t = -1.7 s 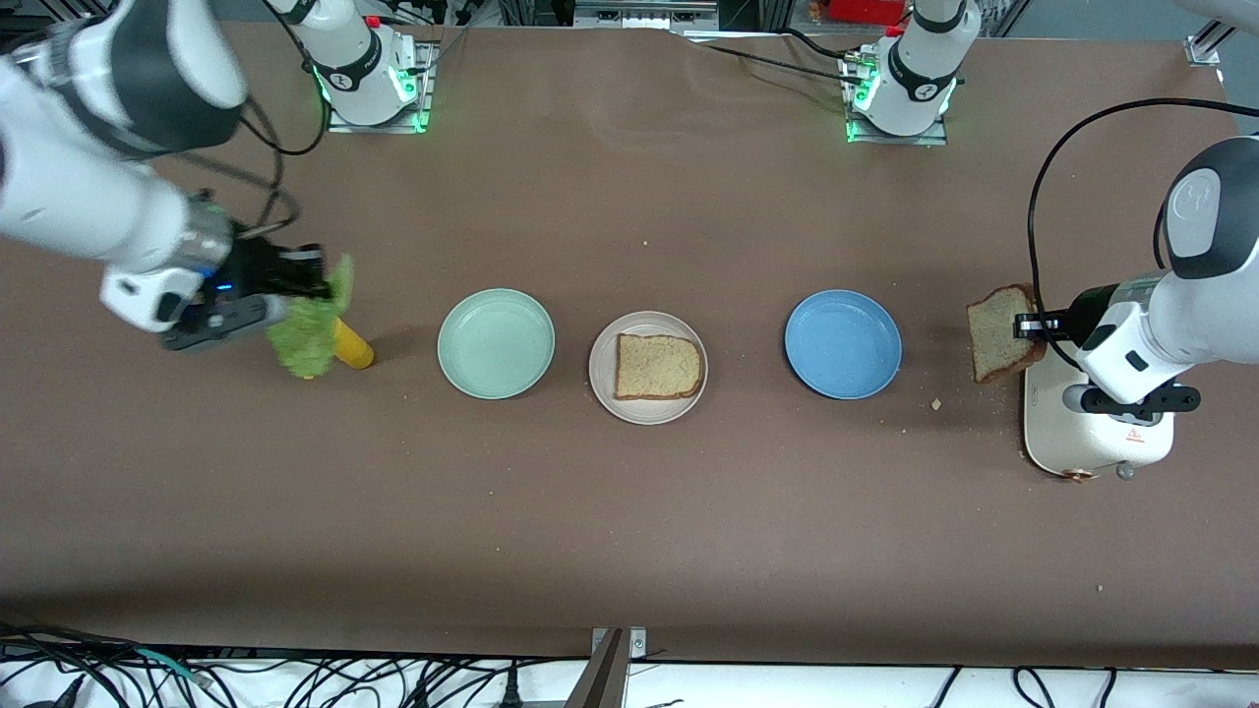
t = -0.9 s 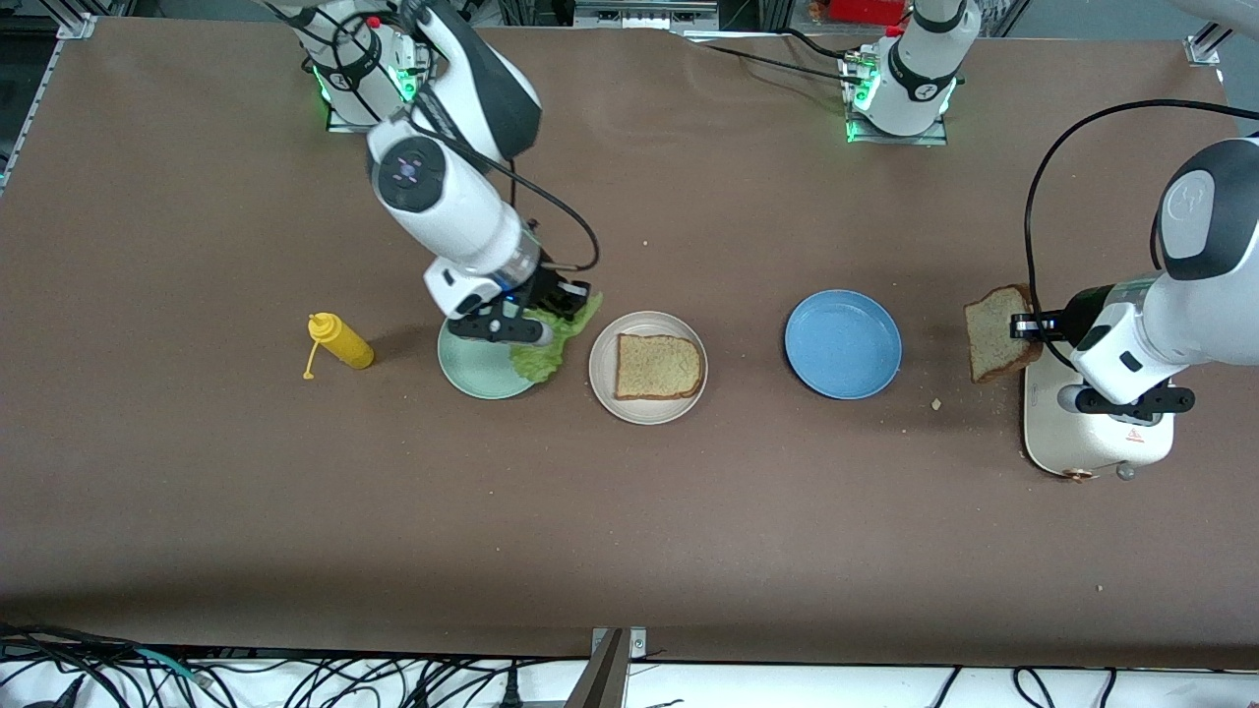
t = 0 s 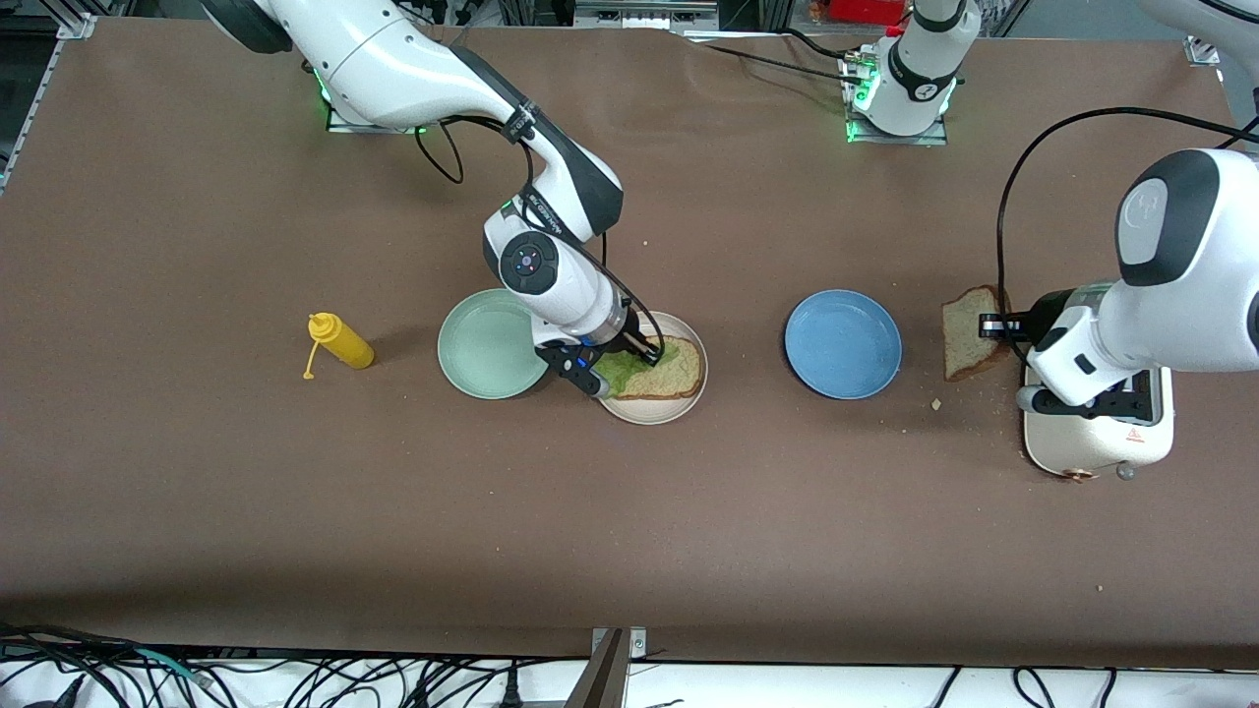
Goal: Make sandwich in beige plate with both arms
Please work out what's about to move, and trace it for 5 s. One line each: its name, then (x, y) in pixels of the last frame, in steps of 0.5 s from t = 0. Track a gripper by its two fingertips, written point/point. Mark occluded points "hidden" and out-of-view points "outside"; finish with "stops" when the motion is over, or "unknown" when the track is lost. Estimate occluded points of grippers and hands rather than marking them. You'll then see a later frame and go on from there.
bread slice: (976, 332) (912, 332) (853, 334) (807, 341) (749, 352) (693, 359) (664, 354) (650, 354) (658, 358) stops
robot's left gripper: (981, 328)/(986, 328) (908, 329)/(913, 329) (868, 333)/(872, 333) (819, 342)/(821, 343) (768, 359)/(769, 360) (701, 363)/(703, 364) (678, 348)/(680, 349) (665, 351)/(667, 353) (680, 359)/(690, 374) (722, 384)/(734, 406) (797, 403)/(816, 425)
robot's right gripper: (645, 352)/(649, 354) (649, 359)/(652, 361) (643, 350)/(664, 369) (601, 325)/(643, 358) (402, 294)/(458, 323) (210, 311)/(270, 327) (182, 315)/(248, 328) (168, 310)/(236, 323) (164, 313)/(232, 326) (133, 309)/(202, 326) (127, 313)/(195, 333)

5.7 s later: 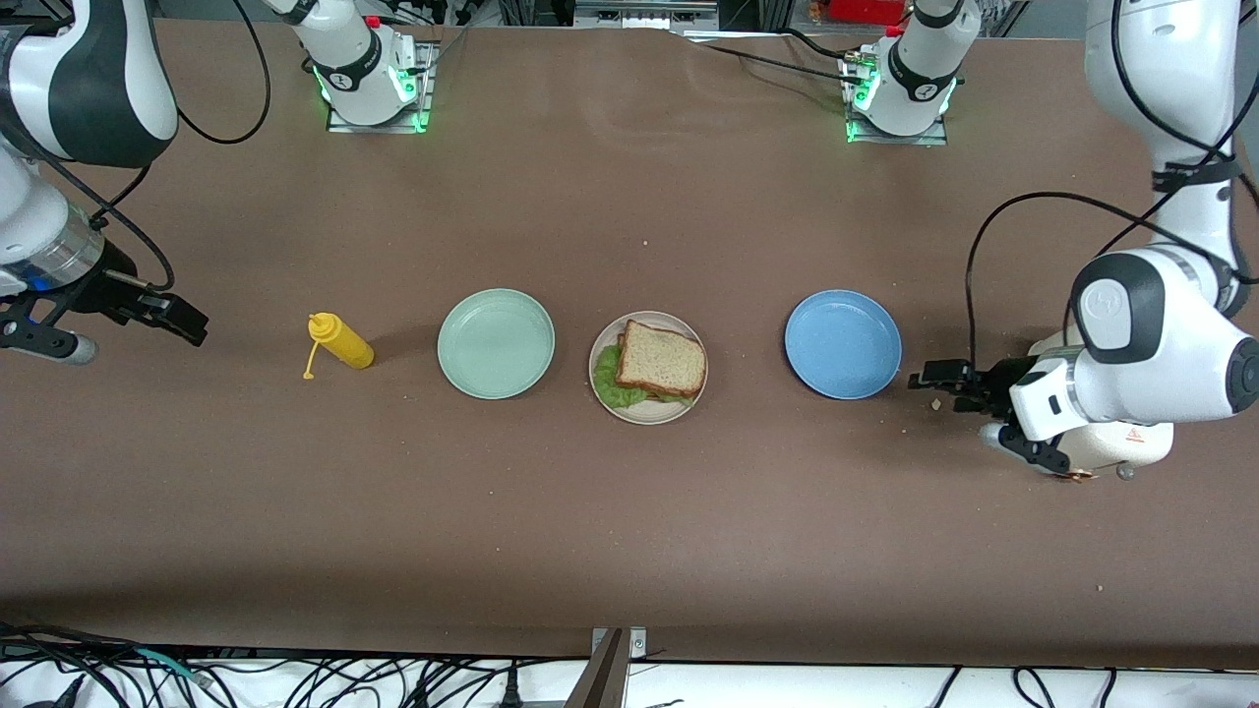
robot's left gripper: (908, 382)/(950, 404) (977, 349)/(1036, 363) (996, 331)/(1066, 338) (992, 334)/(1063, 341) (1003, 314)/(1077, 325) (1058, 249)/(1138, 257) (1087, 226)/(1171, 231) (1073, 226)/(1157, 233) (1071, 241)/(1154, 247) (1064, 257)/(1145, 263) (1064, 261)/(1146, 266)

